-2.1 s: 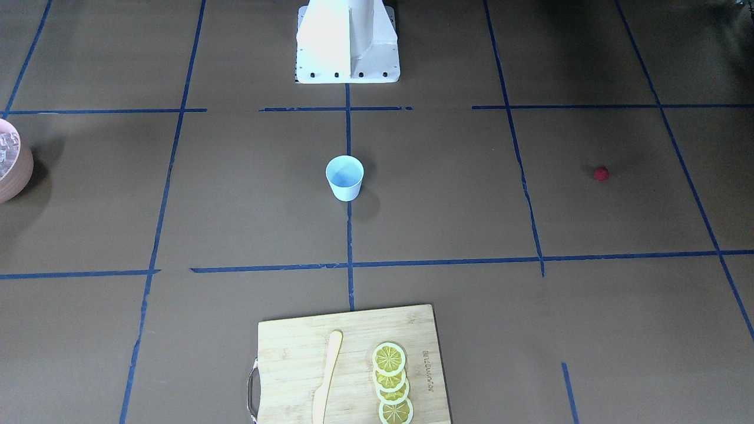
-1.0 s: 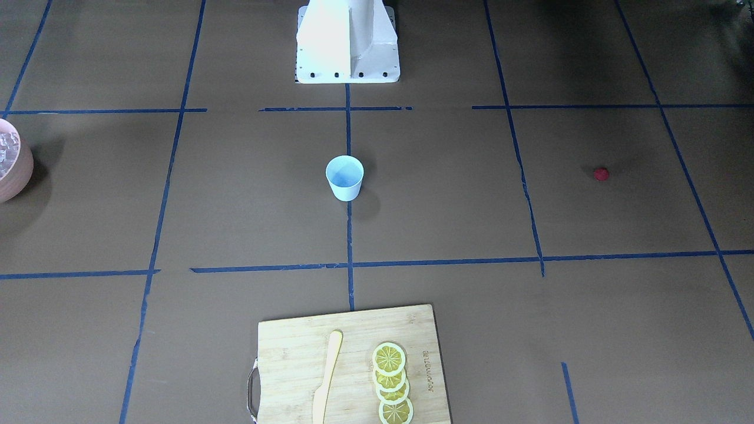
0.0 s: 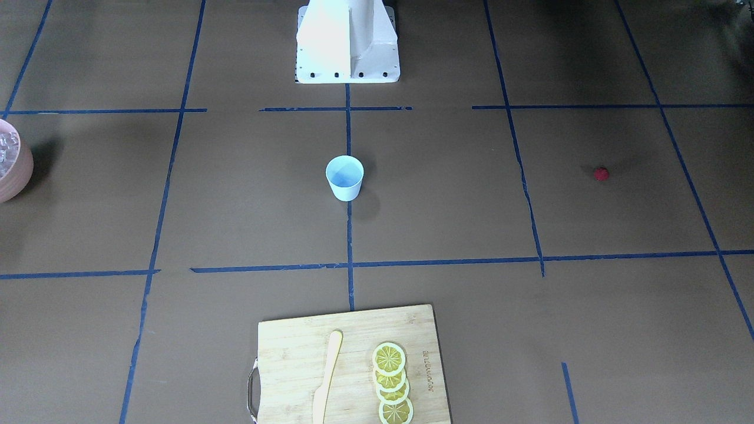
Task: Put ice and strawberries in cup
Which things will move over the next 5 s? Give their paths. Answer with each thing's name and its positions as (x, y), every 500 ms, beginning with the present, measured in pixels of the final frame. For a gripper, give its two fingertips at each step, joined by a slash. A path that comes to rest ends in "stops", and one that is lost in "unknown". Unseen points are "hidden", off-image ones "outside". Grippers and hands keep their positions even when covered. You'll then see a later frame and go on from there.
robot's right gripper: outside outside outside outside outside outside outside outside outside (19, 161)/(6, 166) (209, 174)/(196, 176)

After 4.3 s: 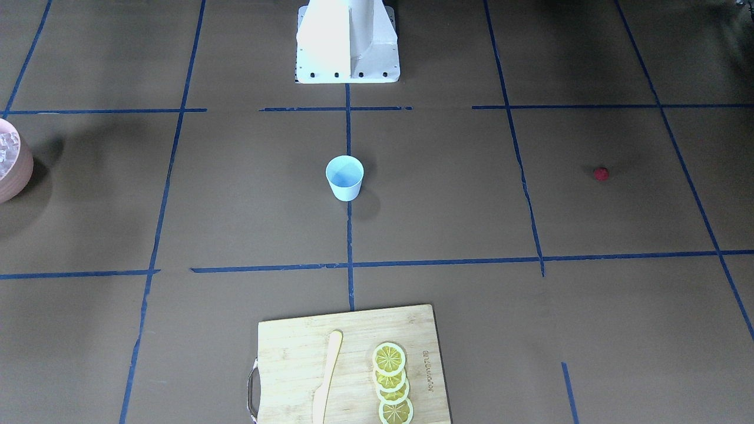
clear ice cube: hidden hidden (306, 168) (316, 168) (330, 168) (344, 168) hidden hidden hidden hidden hidden
robot's right gripper: outside (130, 174)/(117, 177) (282, 167)/(271, 169) (351, 166)/(340, 167) (356, 165)/(346, 165) (353, 168)/(343, 169) (360, 167)/(329, 168) (355, 155)/(310, 155) (279, 135)/(229, 141) (180, 135)/(126, 145) (55, 132)/outside

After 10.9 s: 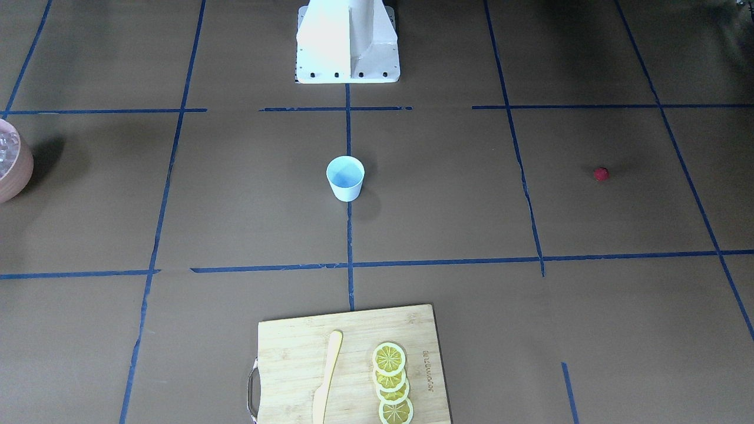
clear ice cube: hidden hidden hidden hidden hidden hidden (48, 172) (195, 170) (342, 168) stops
robot's right gripper: outside outside outside outside outside outside (64, 173)/(49, 177) (232, 169)/(220, 172) (346, 165)/(334, 166) (360, 169)/(349, 169) (354, 167)/(343, 167)

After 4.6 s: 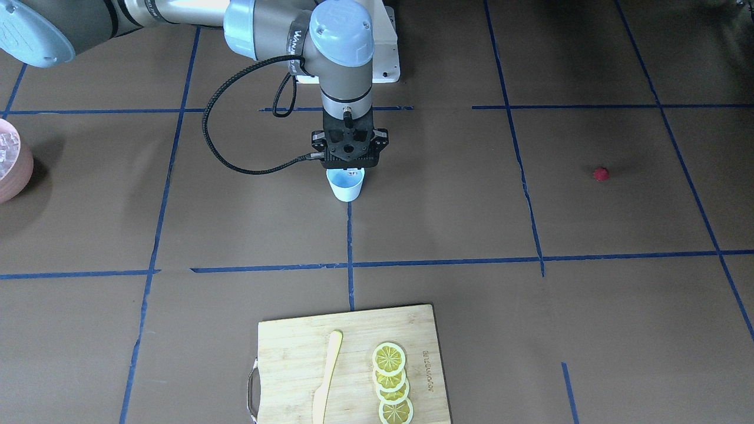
robot's right gripper: (359, 169)/(348, 169) (353, 167)/(343, 167) (357, 165)/(338, 165) (350, 160)/(304, 162) (262, 158)/(211, 162) (132, 152)/(81, 163) (45, 135)/outside (14, 136)/outside (4, 142)/outside outside outside

